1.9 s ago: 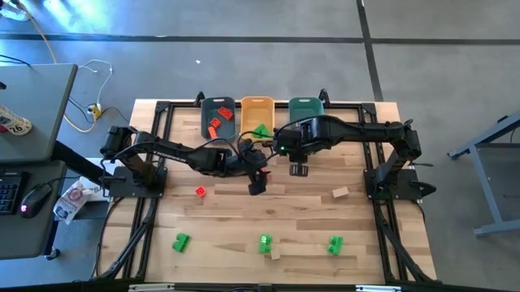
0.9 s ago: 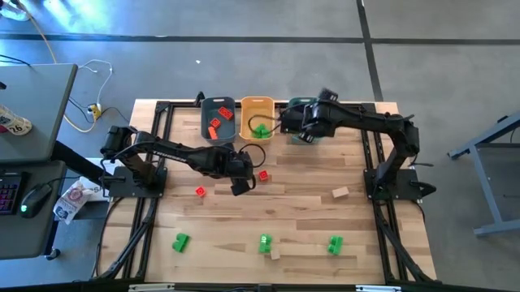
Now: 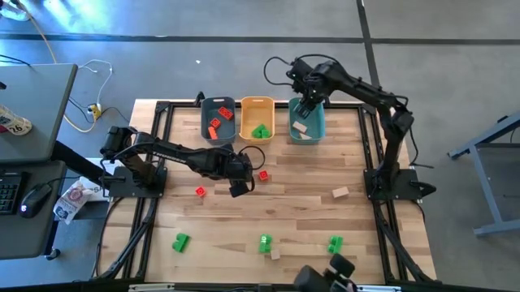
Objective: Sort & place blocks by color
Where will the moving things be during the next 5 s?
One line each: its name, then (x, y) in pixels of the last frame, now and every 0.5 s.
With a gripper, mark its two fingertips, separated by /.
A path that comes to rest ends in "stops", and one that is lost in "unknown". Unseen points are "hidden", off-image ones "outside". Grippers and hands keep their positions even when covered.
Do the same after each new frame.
robot's left gripper: (239, 164)/(242, 174) (238, 164)/(242, 174) (237, 166)/(240, 176) (237, 166)/(240, 176) (237, 166)/(240, 176) (236, 167)/(239, 177) (236, 170)/(239, 180) (236, 172)/(238, 182) stops
robot's right gripper: (308, 106)/(311, 102) (304, 115)/(307, 111) (307, 120)/(311, 114) (312, 122)/(317, 114) (304, 123)/(309, 115) (299, 133)/(303, 123) (300, 142)/(304, 131) (303, 153)/(306, 141) (307, 163)/(309, 150) (325, 180)/(329, 169) (332, 205)/(335, 193)

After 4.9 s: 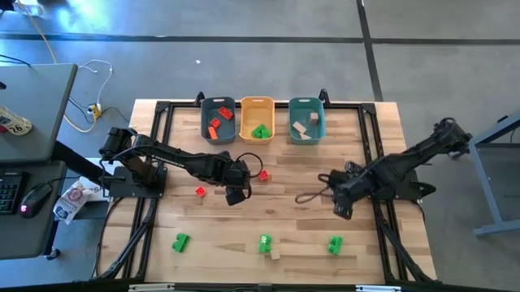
green toy brick: (335, 244) (335, 244) (335, 244) (335, 244) (335, 244) (334, 244) (330, 238) (313, 210) (296, 182) (284, 148) (275, 116)
robot's left gripper: (235, 174)/(239, 184) (235, 176)/(239, 186) (235, 178)/(239, 187) (235, 178)/(239, 188) (234, 178)/(239, 188) (235, 178)/(239, 188) (235, 178)/(239, 188) (238, 170)/(241, 181) (233, 173)/(235, 184) (220, 170)/(224, 181) (209, 172)/(214, 182)
robot's right gripper: (332, 199)/(335, 188) (339, 224)/(338, 211) (345, 244)/(337, 231) (342, 251)/(334, 240) (341, 249)/(332, 239) (339, 248)/(330, 238) (334, 245)/(330, 238) (312, 222)/(311, 214) (299, 184)/(300, 176) (284, 151)/(286, 144) (273, 121)/(276, 114)

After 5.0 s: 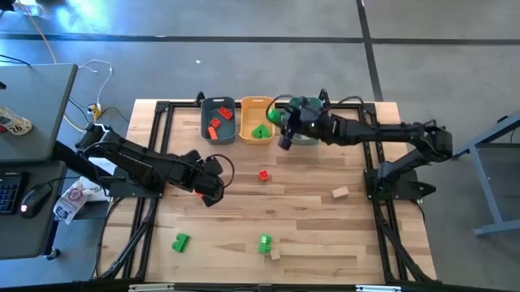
green toy brick: (275, 116) (267, 103) (264, 112) (261, 117) stops
robot's left gripper: (209, 172)/(214, 182) (206, 178)/(212, 188) (202, 184)/(209, 193) (195, 187)/(202, 195) (195, 192)/(202, 200) (197, 187)/(204, 195) stops
robot's right gripper: (273, 121)/(276, 114) (264, 107)/(268, 101) (261, 120)/(264, 114) (259, 123)/(262, 117) (261, 121)/(264, 116) stops

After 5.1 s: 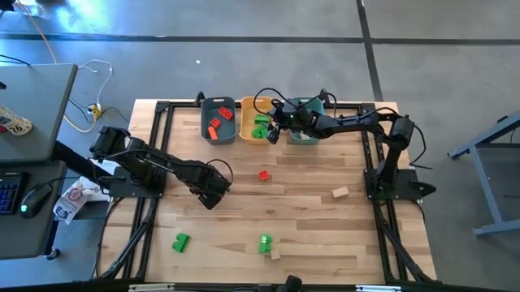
robot's left gripper: (197, 186)/(203, 194) (197, 187)/(201, 193) (201, 179)/(204, 183) (214, 150)/(217, 154) (220, 131)/(223, 136) (215, 126)/(219, 130) (217, 127)/(221, 131) (216, 128)/(221, 133) (216, 124)/(223, 131) (222, 126)/(227, 135) (223, 127)/(228, 135)
robot's right gripper: (262, 123)/(267, 113) (262, 123)/(267, 113) (263, 129)/(268, 118) (270, 146)/(274, 135) (280, 166)/(285, 157) (297, 186)/(303, 177) (330, 192)/(332, 180) (337, 193)/(334, 181) (336, 195)/(333, 183) (340, 196)/(338, 184) (343, 198)/(342, 188)

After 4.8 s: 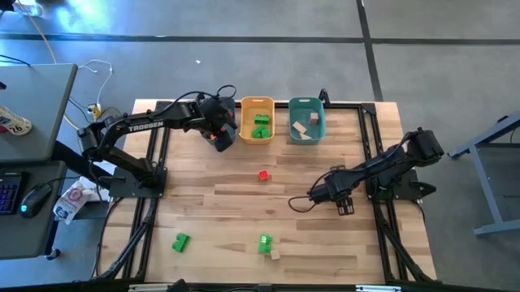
robot's left gripper: (223, 127)/(228, 135) (223, 129)/(228, 138) (226, 140)/(230, 150) (231, 153)/(233, 163) (232, 164)/(233, 174) (233, 171)/(233, 183) (233, 173)/(233, 184) (228, 184)/(225, 196) (215, 201)/(213, 213) (196, 215)/(199, 227) (183, 228)/(190, 238)
robot's right gripper: (343, 198)/(341, 186) (342, 197)/(342, 192) (316, 193)/(317, 188) (299, 158)/(301, 154) (298, 125)/(301, 121) (300, 129)/(303, 126) (299, 132)/(305, 126) (296, 132)/(303, 125) (288, 146)/(295, 138) (285, 156)/(291, 147) (284, 161)/(290, 153)

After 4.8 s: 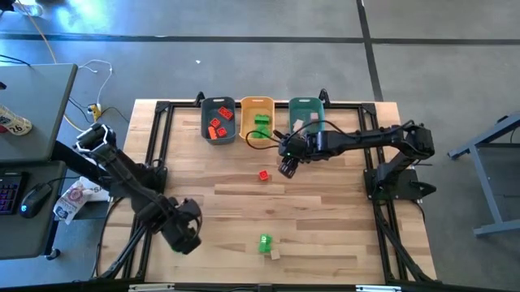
green toy brick: hidden hidden hidden hidden hidden (196, 232) (213, 211) (227, 180) hidden (249, 128) (253, 122)
robot's left gripper: (187, 224)/(193, 234) (179, 232)/(187, 241) (176, 236)/(185, 243) (174, 239)/(184, 245) (176, 240)/(184, 246) (187, 235)/(192, 239) (211, 209)/(215, 214) (222, 174)/(227, 179) (240, 147)/(244, 153) (249, 128)/(253, 133) (248, 120)/(252, 124)
robot's right gripper: (284, 159)/(290, 150) (284, 165)/(289, 156) (282, 169)/(287, 160) (282, 172)/(287, 162) (282, 172)/(287, 162) (282, 172)/(286, 163) (282, 182)/(286, 172) (281, 181)/(285, 171) (280, 174)/(284, 164) (276, 171)/(280, 161) (266, 171)/(270, 160)

